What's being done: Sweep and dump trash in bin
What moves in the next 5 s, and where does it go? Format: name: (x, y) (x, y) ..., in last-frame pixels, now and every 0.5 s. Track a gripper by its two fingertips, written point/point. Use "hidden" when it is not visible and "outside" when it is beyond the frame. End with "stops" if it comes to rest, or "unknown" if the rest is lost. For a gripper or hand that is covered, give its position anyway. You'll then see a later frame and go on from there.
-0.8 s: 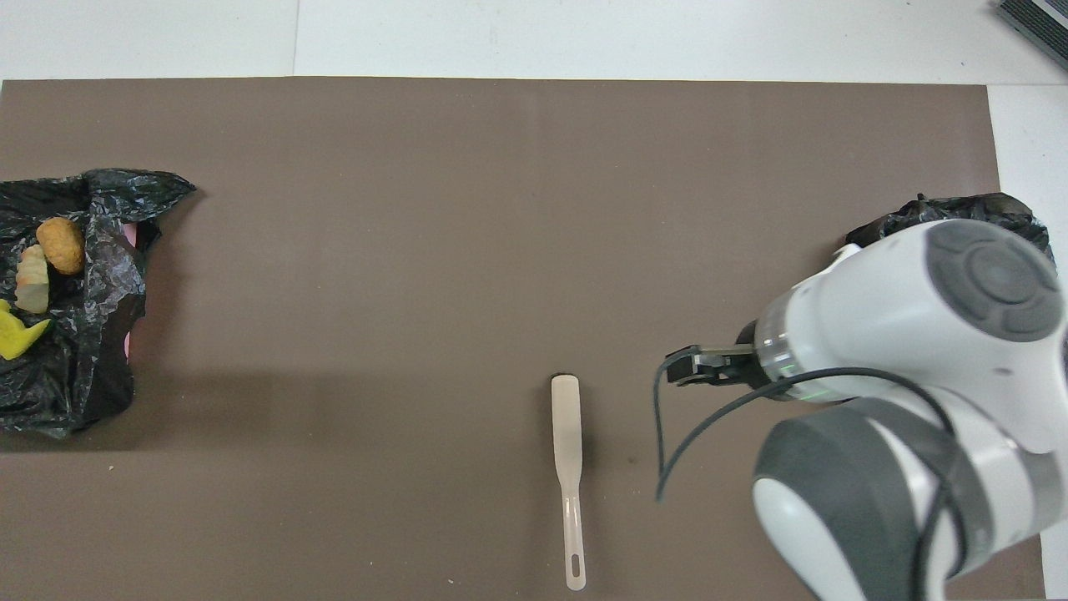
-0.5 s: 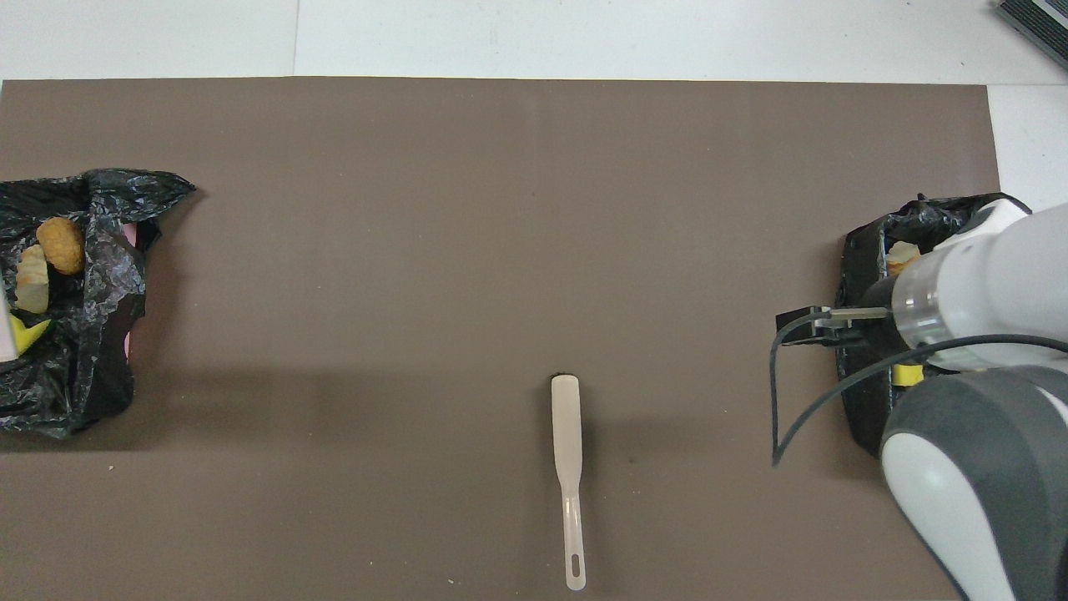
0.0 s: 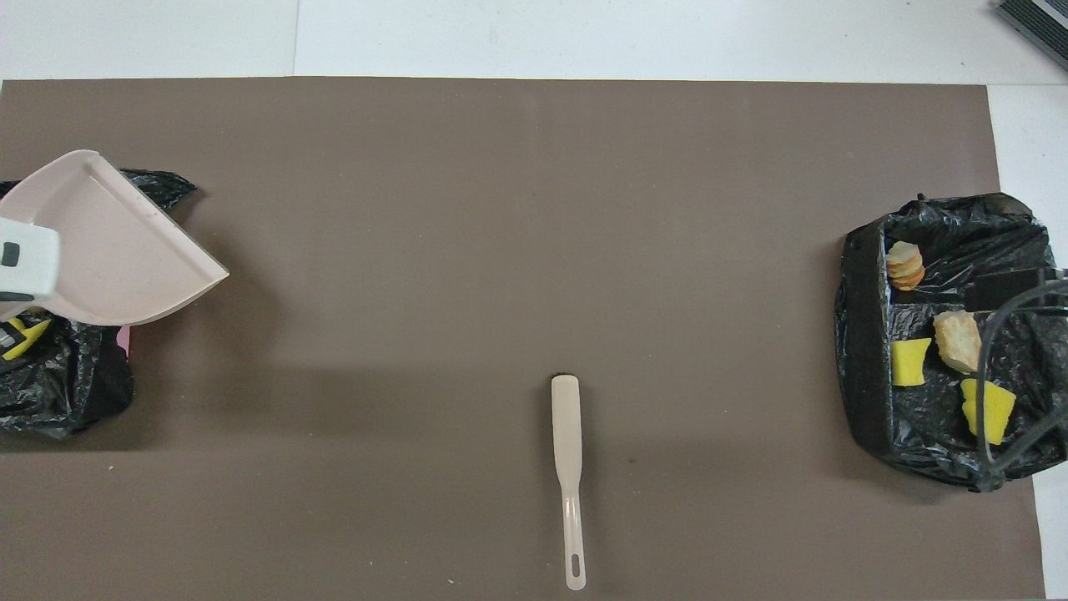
pale pink dustpan: (103, 247) (220, 230) (387, 251) (514, 264) (537, 237) (548, 219) (560, 218) (569, 223) stops
robot's left gripper: outside (173, 329)/(145, 320) (362, 360)/(335, 355) (526, 342)/(502, 341) (553, 322)/(530, 323) (573, 294)/(553, 299) (572, 299)/(551, 299) (561, 275)/(499, 277) (402, 230)/(331, 231) (204, 235)/(126, 232) (144, 287)/(57, 279)
robot's right gripper: outside/(970, 298) outside/(982, 317) outside/(985, 320) outside/(996, 321) outside/(994, 323) outside/(993, 323) outside/(992, 326) stops

